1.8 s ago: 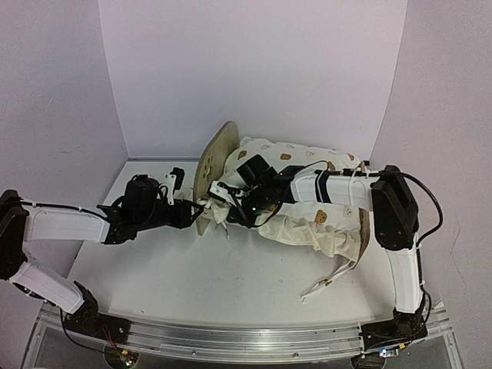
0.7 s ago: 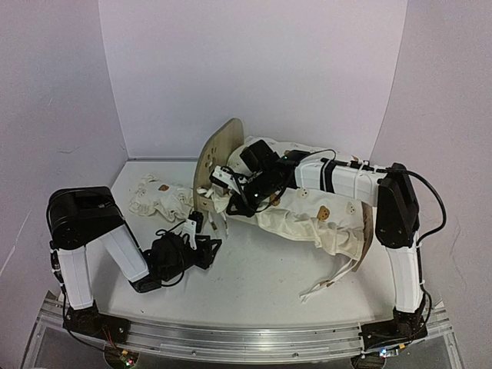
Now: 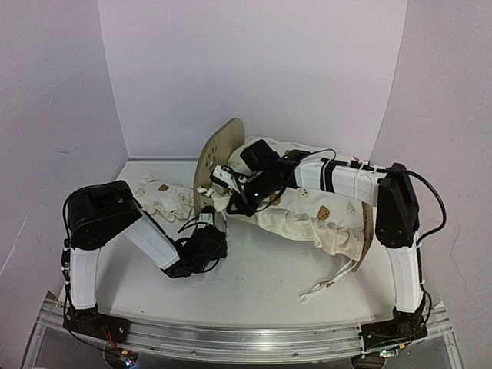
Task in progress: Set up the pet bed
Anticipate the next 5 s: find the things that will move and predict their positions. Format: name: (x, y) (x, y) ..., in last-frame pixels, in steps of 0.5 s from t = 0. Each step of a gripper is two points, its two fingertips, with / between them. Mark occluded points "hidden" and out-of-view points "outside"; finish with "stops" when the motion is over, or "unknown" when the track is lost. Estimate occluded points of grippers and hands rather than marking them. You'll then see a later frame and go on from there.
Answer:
robot's left gripper: (212, 235)/(223, 236) (209, 240)/(210, 240) (211, 249)/(212, 249) (205, 246)/(206, 246) (202, 246)/(203, 247) (200, 241)/(200, 242) (197, 243)/(198, 243) (194, 245)/(195, 245) (188, 237)/(188, 237) (180, 228)/(181, 228) (188, 220)/(188, 220)
robot's right gripper: (229, 211)/(231, 208) (232, 210)/(234, 207) (235, 222)/(237, 219) (234, 221)/(243, 212) (225, 239)/(243, 233) (221, 240)/(239, 236) (227, 237)/(228, 237) (206, 242)/(206, 242) (194, 216)/(194, 216) (185, 239)/(185, 238) (209, 275)/(209, 275)

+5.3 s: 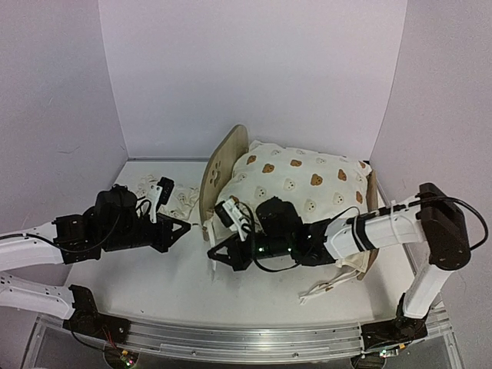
robot's left gripper: (188, 227)/(189, 227) (192, 249)/(193, 249) (191, 250)/(192, 250) (185, 238)/(185, 239) (179, 231)/(180, 231) (177, 226)/(178, 226) (177, 227)/(178, 227) (181, 238)/(182, 238) stops
robot's right gripper: (210, 254)/(210, 254) (180, 216)/(181, 215) (192, 243)/(199, 238) (212, 251)/(227, 242) (200, 257)/(216, 254) (191, 244)/(203, 245) (199, 250)/(200, 250) (210, 251)/(211, 250) (225, 269)/(231, 264) (212, 287)/(231, 281) (209, 280)/(222, 276)

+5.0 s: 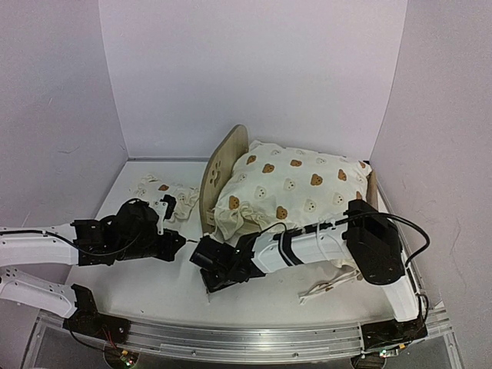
robot's left gripper: (183, 241)/(184, 242) (182, 241)/(183, 241) (180, 244)/(181, 244) (184, 259)/(185, 259) (185, 267)/(199, 271) (200, 231)/(203, 233) (211, 232)/(214, 236) (218, 224)/(220, 227) (217, 222)/(217, 222) (213, 226)/(213, 226) (210, 226)/(210, 226)
robot's right gripper: (209, 281)/(222, 276) (204, 279)/(220, 273) (208, 282)/(217, 277) (225, 260)/(225, 259) (223, 249)/(223, 249) (225, 255)/(225, 255) (222, 248)/(222, 248) (227, 244)/(227, 243) (216, 234)/(216, 234) (223, 227)/(223, 227) (212, 224)/(212, 224)

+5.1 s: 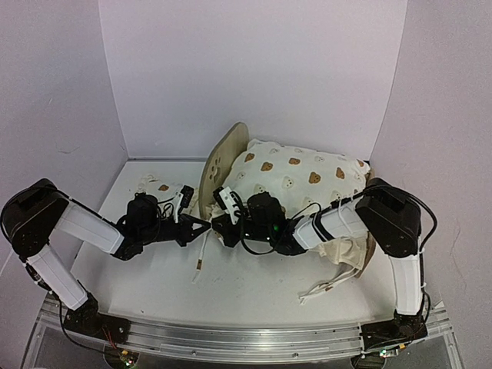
robot's left gripper: (210, 225)/(210, 226) (189, 206)/(198, 212) (195, 221)/(198, 226) (200, 219)/(204, 226) (203, 216)/(207, 225) (203, 216)/(208, 227) (205, 220)/(210, 230) (209, 219)/(212, 227) (210, 228)/(210, 229) (208, 224)/(208, 224) (208, 219)/(208, 219)
robot's right gripper: (211, 223)/(211, 223) (209, 225)/(210, 225) (209, 225)/(209, 225) (209, 225)/(209, 225) (209, 227)/(209, 226) (211, 229)/(211, 229) (214, 225)/(214, 225) (213, 225)/(213, 225) (212, 224)/(213, 223) (209, 241)/(226, 235) (204, 248)/(219, 245)

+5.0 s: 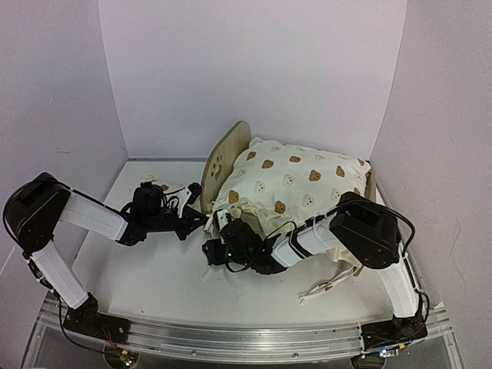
robot's left gripper: (208, 219)/(208, 219) (197, 196)/(197, 196) (203, 165)/(204, 165) (209, 152)/(209, 153) (159, 169)/(177, 174) (171, 212)/(187, 213) (172, 180)/(191, 172) (188, 165)/(201, 159) (180, 218)/(182, 217) (181, 219)/(194, 216) (250, 254)/(260, 269)
robot's right gripper: (204, 248)/(219, 245) (219, 248)/(220, 248) (213, 244)/(213, 244) (214, 238)/(215, 238) (216, 266)/(237, 246) (304, 237)/(331, 216) (317, 246)/(343, 225) (317, 238)/(343, 219) (315, 235)/(342, 214) (311, 242)/(327, 225) (295, 218)/(295, 218)

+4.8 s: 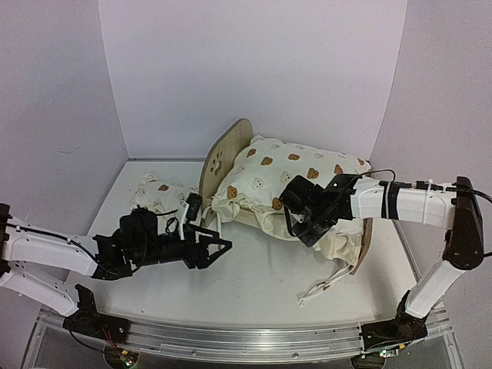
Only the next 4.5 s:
robot's left gripper: (219, 235)/(231, 244) (289, 256)/(297, 275) (291, 254)/(300, 273) (283, 258)/(292, 275) (285, 259)/(292, 276) (285, 260)/(292, 277) (295, 270)/(301, 289) (312, 265)/(318, 286) (312, 267)/(317, 287) (310, 270)/(314, 290)
robot's right gripper: (309, 230)/(311, 228) (273, 209)/(280, 205) (329, 232)/(346, 228) (322, 278)/(327, 278) (313, 284)/(323, 285) (317, 288)/(330, 288) (329, 289)/(330, 289) (347, 223)/(348, 223) (337, 197)/(337, 197) (345, 205)/(345, 204)

